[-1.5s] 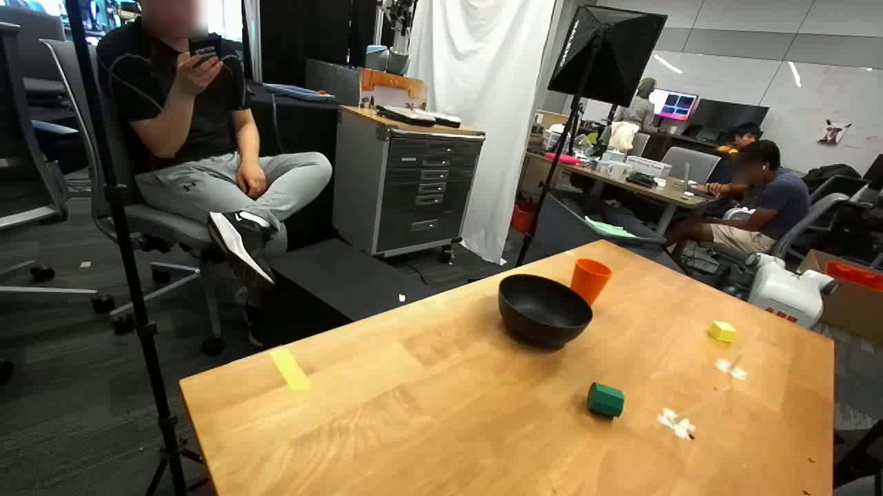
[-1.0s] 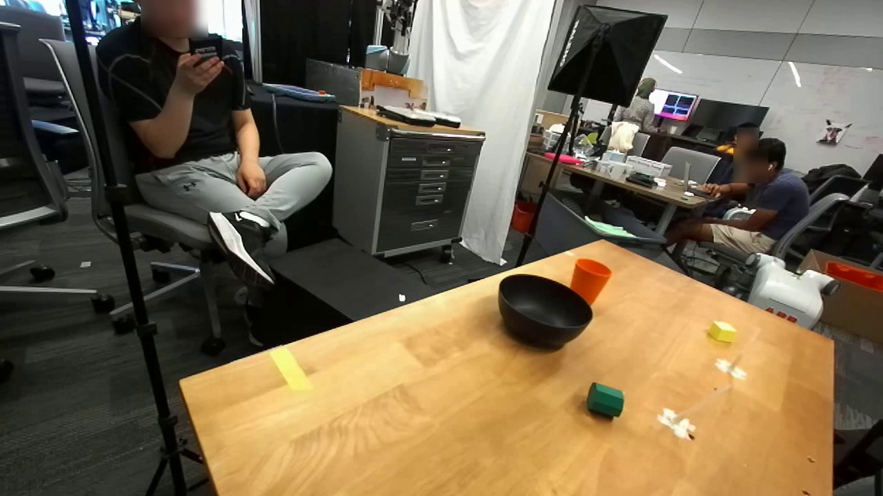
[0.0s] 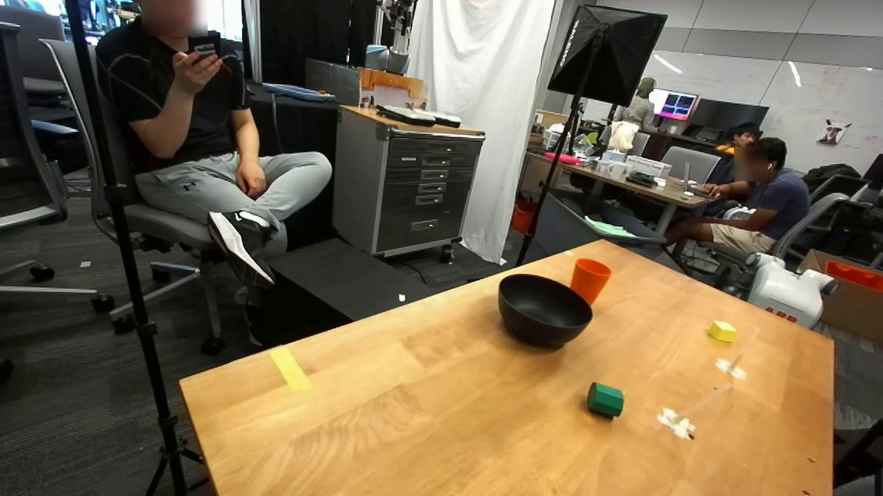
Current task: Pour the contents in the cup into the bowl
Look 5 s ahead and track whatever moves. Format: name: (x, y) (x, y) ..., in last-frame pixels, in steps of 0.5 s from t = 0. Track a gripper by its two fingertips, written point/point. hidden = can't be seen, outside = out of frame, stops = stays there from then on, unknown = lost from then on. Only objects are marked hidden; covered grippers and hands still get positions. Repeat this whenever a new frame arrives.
gripper: outside (849, 95)/(811, 88) (773, 118)/(730, 110) (741, 134)/(698, 125) (741, 133)/(698, 124) (715, 142)/(672, 127) (687, 177)/(643, 165) (661, 211)/(619, 201) (652, 237)/(609, 232) (654, 252)/(611, 248) (652, 265)/(610, 262)

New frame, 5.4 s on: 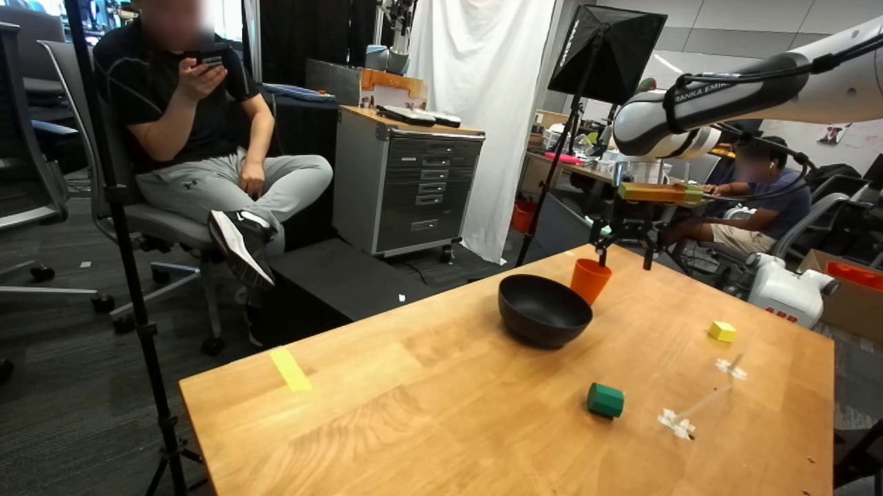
gripper: (646, 270)/(605, 268) (642, 274)/(601, 272) (635, 277)/(603, 275) (621, 280)/(613, 279) (617, 276)/(613, 276) (615, 275)/(612, 275) (615, 275)/(612, 274) (615, 272)/(613, 272) (617, 272)/(614, 272) (619, 273)/(616, 273) (622, 276)/(619, 276)

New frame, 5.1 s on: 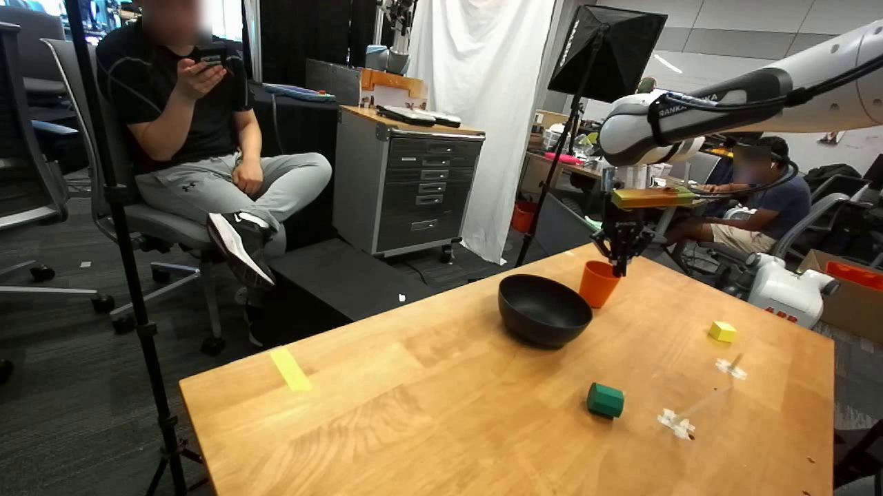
orange plastic cup: (599, 284) (600, 284) (602, 285) (601, 283) (599, 265) (596, 252) (591, 257) (586, 262) (580, 262) (572, 249) (568, 245)
small yellow and white discs: hidden hidden hidden hidden hidden hidden hidden hidden (576, 269) (567, 255) (562, 250)
gripper: (622, 276)/(619, 276) (628, 281)/(618, 282) (625, 283)/(619, 283) (621, 278)/(618, 278) (615, 269)/(613, 269) (619, 243)/(616, 243) (618, 244)/(616, 244) (609, 261)/(606, 261) (598, 262)/(595, 263) (587, 254)/(584, 254) (587, 246)/(584, 246)

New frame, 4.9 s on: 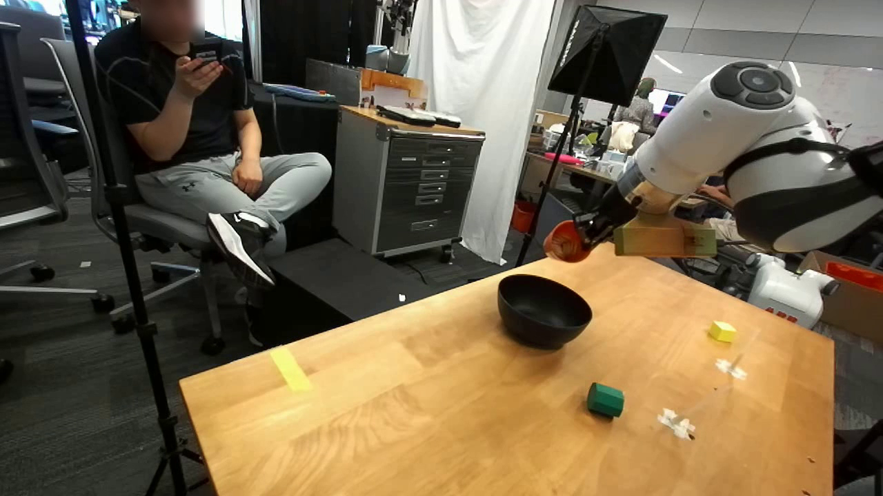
orange plastic cup: (567, 241) (570, 254) (557, 267) (541, 259) (529, 254) (523, 252) (524, 252) (532, 249) (543, 242) stops
small yellow and white discs: (561, 247) (562, 260) (552, 270) (536, 267) (527, 267) (526, 284) (536, 310) (540, 315) stops
gripper: (585, 245)/(582, 245) (588, 258)/(585, 258) (575, 267)/(573, 267) (559, 264)/(556, 264) (544, 256)/(542, 256) (537, 256)/(534, 256) (541, 256)/(538, 256) (547, 250)/(544, 250) (562, 243)/(559, 243) stops

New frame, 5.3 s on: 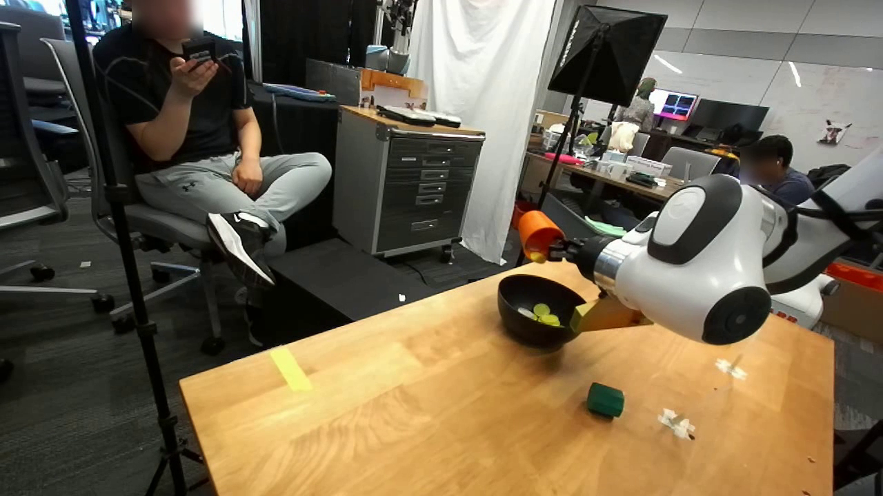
orange plastic cup: (539, 236) (542, 234) (544, 232) (551, 235) (555, 235) (560, 211) (581, 183) (613, 173) (647, 174) (696, 245) (710, 281)
gripper: (555, 241)/(553, 241) (554, 235)/(551, 235) (557, 236)/(555, 236) (570, 242)/(567, 242) (569, 245)/(566, 245) (572, 216)/(569, 215) (595, 190)/(593, 189) (624, 182)/(622, 181) (666, 188)/(664, 186) (721, 264)/(719, 263) (759, 326)/(756, 324)

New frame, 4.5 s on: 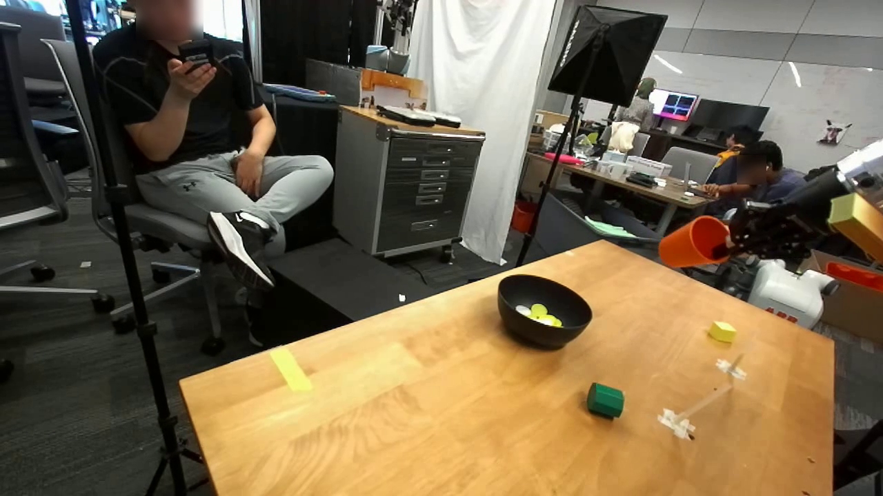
orange plastic cup: (695, 242) (709, 278) (723, 314) (710, 322) (702, 345) (697, 358) (693, 366) stops
gripper: (718, 260)/(715, 258) (759, 324)/(756, 322) (753, 320)/(750, 319) (738, 324)/(735, 324) (730, 347)/(727, 347) (723, 355)/(720, 355) (720, 363)/(717, 363) (719, 368)/(716, 369) (721, 370)/(717, 370) (734, 371)/(709, 374) (735, 367)/(706, 371)

